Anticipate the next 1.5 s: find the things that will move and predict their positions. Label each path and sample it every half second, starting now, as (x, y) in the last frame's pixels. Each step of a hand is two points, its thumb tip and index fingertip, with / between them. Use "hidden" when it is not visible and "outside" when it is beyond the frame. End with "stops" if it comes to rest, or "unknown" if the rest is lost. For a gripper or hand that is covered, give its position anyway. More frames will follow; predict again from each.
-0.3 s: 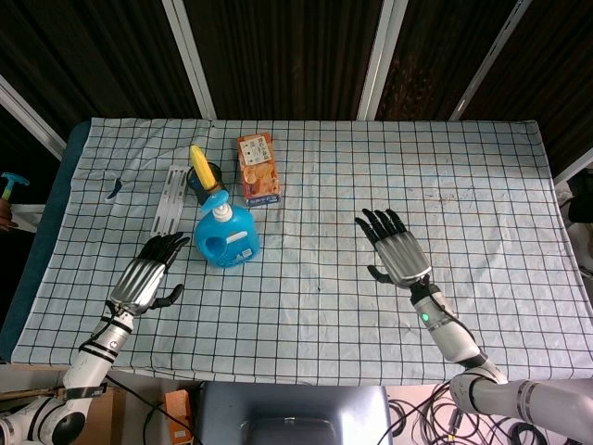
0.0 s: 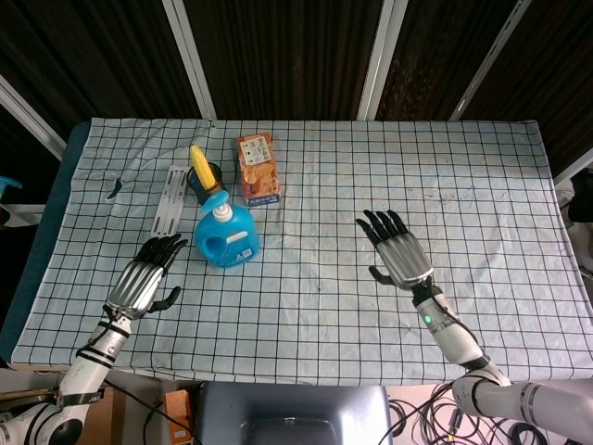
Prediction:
left robot hand: (179, 287)/(187, 241) (193, 310)/(201, 265) (227, 292)/(236, 255) (224, 290)/(233, 253)
right robot hand: (370, 267)/(357, 220) (418, 284)/(407, 235) (468, 299)/(463, 248) (462, 299)/(457, 249)

